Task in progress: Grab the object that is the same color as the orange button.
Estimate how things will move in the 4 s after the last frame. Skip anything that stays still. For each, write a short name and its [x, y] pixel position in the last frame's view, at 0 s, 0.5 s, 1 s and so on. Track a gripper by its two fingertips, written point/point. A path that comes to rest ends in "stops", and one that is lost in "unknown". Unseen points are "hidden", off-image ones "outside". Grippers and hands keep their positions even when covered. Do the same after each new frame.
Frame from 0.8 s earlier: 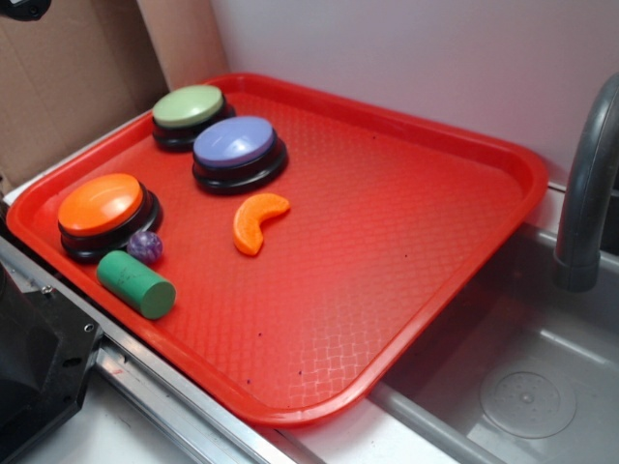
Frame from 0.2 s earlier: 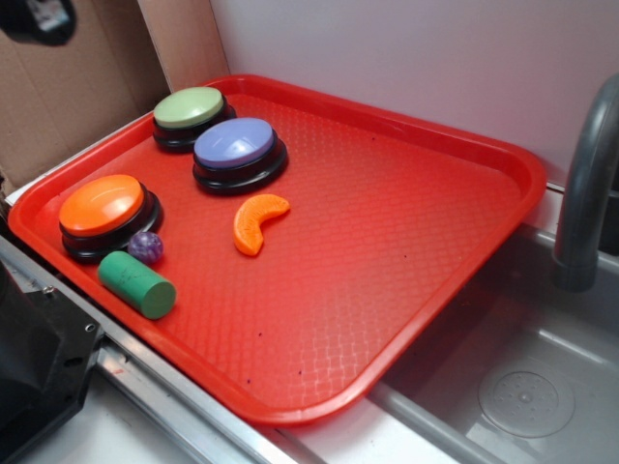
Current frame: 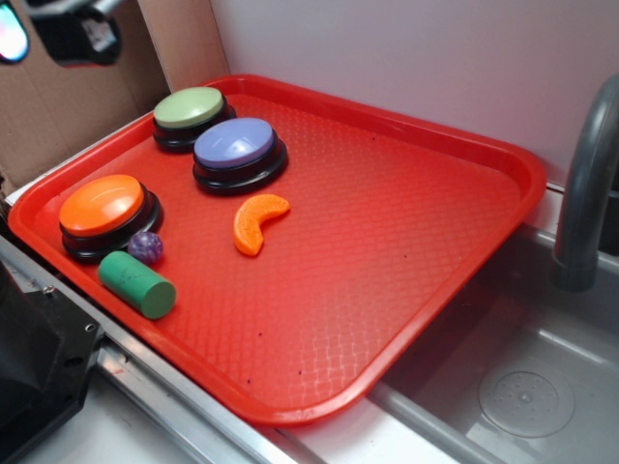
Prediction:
orange fruit slice: [255, 219] [255, 219] [255, 219] [255, 219] [248, 221] [241, 221] [228, 209] [209, 154] [202, 111]
robot's right gripper: [11, 45]/[85, 45] [122, 141]/[205, 127] [186, 197]/[261, 188] [210, 226]/[282, 219] [219, 232]/[282, 224] [225, 233]/[265, 226] [211, 223]/[252, 215] [198, 166]/[240, 162] [188, 86]/[227, 94]

